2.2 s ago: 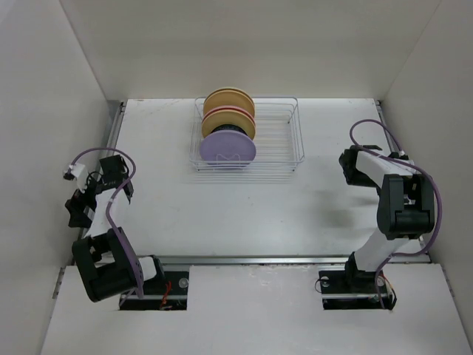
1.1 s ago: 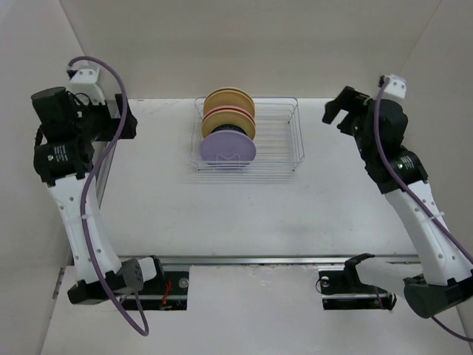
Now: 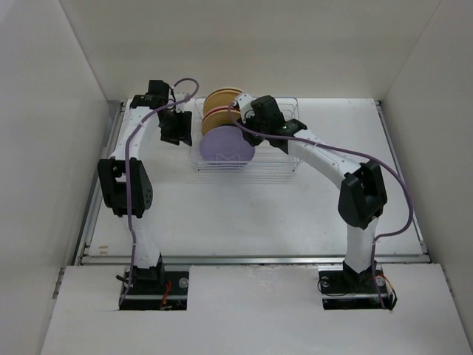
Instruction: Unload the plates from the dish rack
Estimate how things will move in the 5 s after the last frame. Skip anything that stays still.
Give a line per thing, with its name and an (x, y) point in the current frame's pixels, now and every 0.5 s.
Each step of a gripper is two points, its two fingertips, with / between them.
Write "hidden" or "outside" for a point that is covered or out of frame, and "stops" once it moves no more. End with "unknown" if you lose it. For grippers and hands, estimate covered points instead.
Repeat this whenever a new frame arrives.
purple plate: (228, 145) (229, 127) (234, 155) (232, 211) (227, 213) stops
small yellow patterned plate: hidden hidden (225, 146) (225, 146) (225, 146) (225, 146) (226, 145) (215, 144) (187, 142) (173, 195) (175, 216)
robot's left gripper: (180, 144)/(191, 144) (191, 151)/(193, 151) (191, 152)/(194, 152) (183, 130)/(198, 133) (206, 136)/(219, 147) (211, 136)/(214, 138) (211, 139)/(213, 140) (209, 131)/(211, 133) (183, 127)/(185, 128) (151, 207)/(153, 207) (155, 218)/(159, 217)
robot's right gripper: (244, 138)/(246, 136) (251, 130)/(251, 130) (261, 118)/(261, 117) (258, 210)/(259, 210) (249, 207)/(261, 204) (253, 197)/(266, 193) (256, 197)/(268, 193) (257, 195)/(270, 191) (250, 160)/(263, 155) (234, 136)/(244, 132) (234, 134)/(243, 131)

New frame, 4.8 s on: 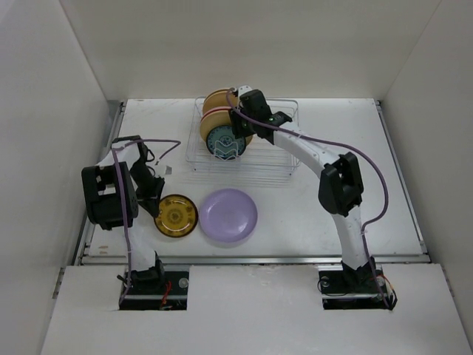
small blue patterned plate: (225, 142) (221, 137) (215, 136) (210, 135) (193, 175) (177, 218) stops
light orange plate: (227, 129) (227, 129) (227, 129) (227, 129) (227, 130) (226, 131) (226, 131) (226, 131) (226, 131) (223, 129) (230, 109)
robot's left gripper: (155, 216)/(158, 216) (151, 216)/(161, 215) (148, 206)/(158, 205) (142, 197)/(154, 196) (126, 191)/(138, 189) (125, 188)/(137, 186) (131, 184)/(143, 182) (167, 146)/(181, 145) (186, 153)/(192, 152) (191, 152)/(193, 152) (191, 152)/(193, 152)
robot's right gripper: (234, 132)/(243, 128) (241, 133)/(241, 133) (245, 122)/(245, 122) (231, 129)/(231, 129) (191, 192)/(191, 192) (188, 206)/(196, 198) (221, 122)/(234, 116) (241, 117)/(250, 114) (242, 121)/(248, 118) (249, 123)/(249, 123) (262, 103)/(262, 103)

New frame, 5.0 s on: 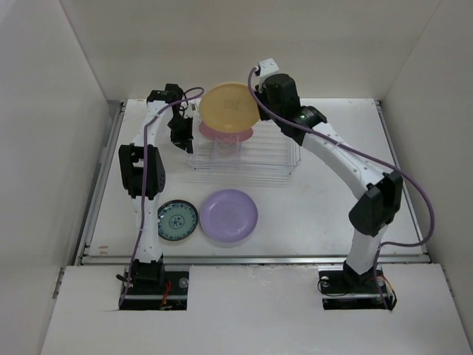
light orange plate: (230, 108) (231, 142) (232, 189) (232, 217) (232, 217) (232, 217) (232, 217) (232, 217) hidden hidden hidden
pink plate: (226, 129) (226, 130) (226, 130) (225, 127) (222, 119) (220, 111) (224, 167) (234, 220) stops
robot's right gripper: (262, 103)/(262, 103) (250, 179)/(250, 179) (248, 208)/(260, 201) (239, 137)/(257, 128) (242, 129)/(249, 125) (255, 100)/(256, 100) (249, 181)/(250, 181) (251, 214)/(265, 205) (242, 149)/(260, 140) (237, 121)/(248, 117) (234, 109)/(245, 105)

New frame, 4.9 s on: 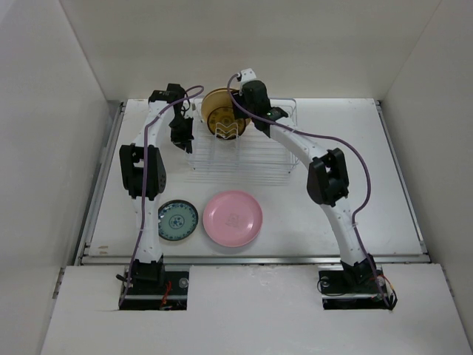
small yellow patterned plate: (226, 123) (227, 119) (228, 114) (232, 110) (235, 111) (228, 130) (229, 141) (231, 147) (229, 154) (212, 159) (195, 174)
light orange plate: (227, 110) (229, 113) (232, 115) (234, 117) (227, 112) stops
cream plate: (227, 107) (229, 110) (232, 112) (234, 114) (227, 109) stops
robot's left gripper: (190, 152)/(193, 152) (190, 151)/(192, 151) (192, 152)/(194, 152) (193, 153)/(196, 152) (193, 154)/(195, 153) (191, 151)/(194, 151) (178, 144)/(197, 143) (191, 124)/(208, 129) (212, 143)/(220, 146) (205, 156)/(207, 157) (162, 178)/(163, 180)
robot's right gripper: (236, 108)/(247, 105) (233, 113)/(234, 112) (237, 115)/(237, 115) (247, 108)/(248, 108) (254, 109)/(254, 109) (242, 125)/(242, 125) (246, 133)/(246, 133) (248, 143)/(248, 143) (243, 152)/(243, 152) (233, 156)/(243, 152) (230, 150)/(244, 144)

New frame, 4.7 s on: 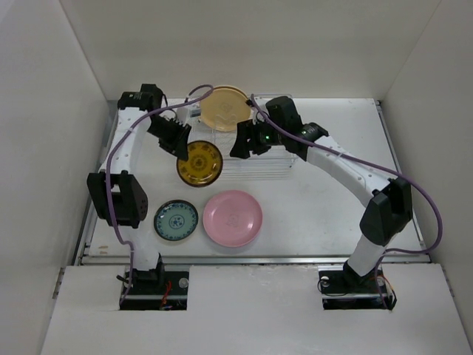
small yellow patterned plate: (200, 163) (191, 183) (183, 202) (176, 219) stops
light orange plate: (225, 109) (225, 109) (225, 109) (225, 109) (224, 109) (222, 107) (222, 106) (225, 102) (227, 141) (229, 181) (231, 217)
robot's left gripper: (187, 158)/(189, 159) (158, 193)/(160, 195) (164, 198)/(169, 206) (156, 188)/(166, 201) (171, 138)/(189, 140) (185, 145)/(195, 144) (191, 145)/(193, 145) (191, 145)/(193, 145) (190, 145)/(193, 145) (184, 145)/(195, 144) (181, 141)/(193, 139)
robot's right gripper: (230, 154)/(244, 149) (230, 150)/(244, 144) (232, 150)/(246, 143) (231, 130)/(248, 124) (239, 102)/(248, 99) (240, 95)/(251, 92) (244, 104)/(244, 104) (252, 102)/(252, 102) (253, 92)/(253, 92) (256, 145)/(256, 145) (253, 204)/(265, 197)

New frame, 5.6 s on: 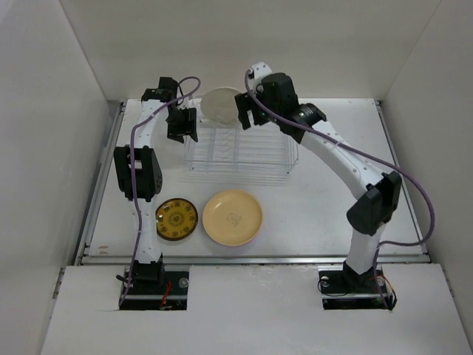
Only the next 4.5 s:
cream plate: (225, 106) (225, 106) (222, 103) (221, 89) (223, 72) (230, 137) (236, 195) (234, 205) (232, 215) (232, 217)
robot's left gripper: (184, 142)/(197, 140) (190, 147)/(193, 146) (189, 147)/(191, 147) (188, 148)/(190, 148) (191, 148)/(193, 147) (189, 146)/(191, 145) (188, 144)/(190, 144) (179, 144)/(196, 142) (164, 128)/(184, 127) (146, 153)/(167, 151)
robot's right gripper: (241, 117)/(262, 107) (234, 110)/(255, 104) (243, 98)/(243, 98) (248, 99)/(248, 99) (249, 76)/(250, 75) (250, 105)/(250, 105) (258, 193)/(259, 193) (250, 198)/(261, 192) (264, 193)/(267, 192) (244, 221)/(246, 220)

